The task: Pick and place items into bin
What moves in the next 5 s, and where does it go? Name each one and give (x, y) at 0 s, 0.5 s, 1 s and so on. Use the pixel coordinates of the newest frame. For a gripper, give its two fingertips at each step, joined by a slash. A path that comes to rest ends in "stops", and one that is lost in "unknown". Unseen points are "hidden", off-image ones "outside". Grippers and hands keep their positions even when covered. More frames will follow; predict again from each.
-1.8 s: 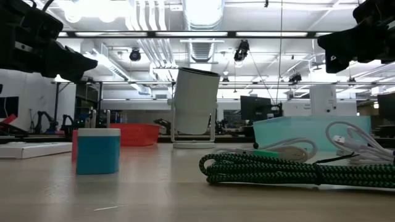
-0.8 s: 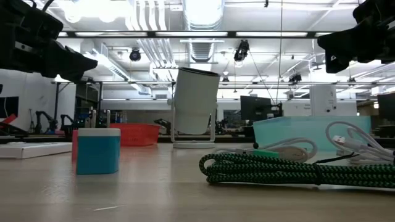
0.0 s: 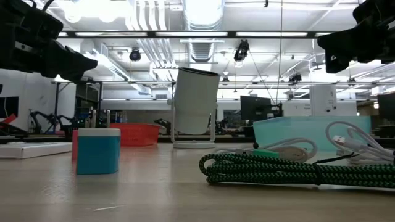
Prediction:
robot's left gripper: (94, 72)/(94, 72) (94, 72)/(94, 72) (94, 72)/(94, 72) (94, 72)/(94, 72) (94, 72)/(94, 72) (94, 72)/(94, 72) (94, 72)/(94, 72) (94, 71)/(94, 71) (95, 51)/(94, 51) (104, 29)/(95, 22) (106, 18)/(99, 9)
robot's right gripper: (317, 42)/(317, 42) (317, 42)/(317, 42) (317, 42)/(317, 42) (317, 41)/(317, 42) (317, 42)/(317, 42) (317, 42)/(317, 42) (317, 42)/(317, 42) (317, 37)/(317, 37) (310, 32)/(308, 35) (299, 21)/(290, 32) (285, 40)/(278, 48)

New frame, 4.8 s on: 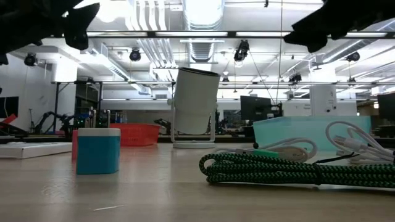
robot's left gripper: (102, 13)/(93, 3) (113, 34)/(106, 25) (125, 40)/(119, 30) (128, 34)/(121, 25) stops
robot's right gripper: (290, 32)/(283, 41) (282, 44)/(276, 54) (278, 34)/(274, 49) (300, 52)/(294, 68) (334, 71)/(323, 87) (355, 84)/(339, 98) (362, 122)/(344, 126) (365, 141)/(347, 140) (368, 156)/(349, 151) (368, 160)/(349, 154) (362, 159)/(351, 155)

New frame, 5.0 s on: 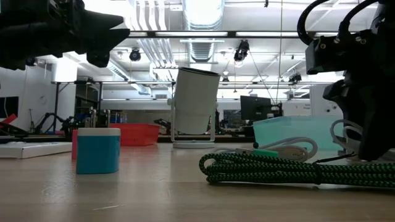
white bundled USB cable: (383, 149) (382, 147) (378, 138) (372, 122) (365, 107) (353, 100) (339, 96) (324, 83) (309, 70) (295, 70) (284, 88)
robot's right gripper: (362, 159)/(351, 155) (358, 158)/(354, 157) (354, 149)/(350, 148) (340, 132)/(337, 132) (336, 114)/(332, 114) (322, 107)/(319, 107) (313, 104)/(310, 103) (300, 94)/(299, 93) (286, 76)/(285, 76) (278, 75)/(277, 75) (265, 95)/(266, 95)

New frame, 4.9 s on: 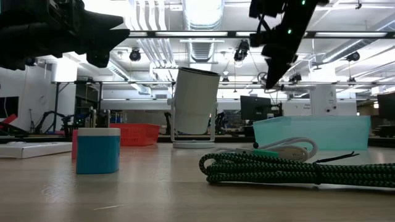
white bundled USB cable: (283, 85) (290, 98) (298, 111) (304, 123) (303, 129) (303, 136) hidden hidden hidden hidden hidden
robot's right gripper: (268, 90)/(268, 90) (272, 106)/(273, 106) (281, 111)/(283, 110) (297, 120)/(299, 119) (302, 122)/(304, 121) (302, 129)/(304, 128) (302, 129)/(306, 127) (301, 129)/(308, 125) (277, 120)/(284, 116) (250, 90)/(254, 88) (249, 86)/(251, 86)

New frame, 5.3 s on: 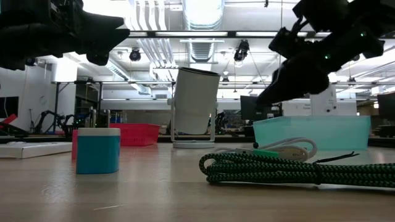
white coiled cable with black tie: (270, 151) (270, 151) (270, 151) (270, 151) (269, 150) (266, 149) (260, 146) (256, 138) (254, 119) (258, 107) (265, 102)
robot's right gripper: (255, 104)/(254, 104) (258, 58)/(249, 68) (286, 71)/(274, 82) (301, 129)/(290, 131) (301, 144)/(291, 145) (304, 158)/(296, 157) (301, 158)/(300, 158) (294, 151)/(293, 151) (291, 136)/(290, 136) (282, 105)/(282, 105) (279, 100)/(279, 100)

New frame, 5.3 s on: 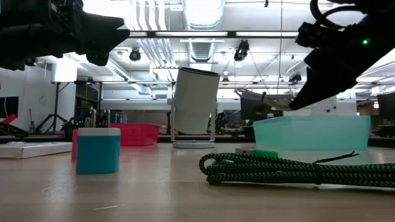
white coiled cable with black tie: (269, 99) (272, 83) (276, 80) (284, 89) (297, 106) (305, 113) (307, 115) (309, 120) (310, 128) (310, 135) (310, 139)
robot's right gripper: (292, 108)/(292, 108) (290, 90)/(290, 90) (292, 87)/(293, 87) (301, 95)/(301, 95) (315, 112)/(315, 112) (320, 115)/(320, 114) (317, 116)/(318, 115) (318, 120)/(318, 120) (315, 126)/(315, 126) (314, 127)/(317, 126) (305, 126)/(314, 124)

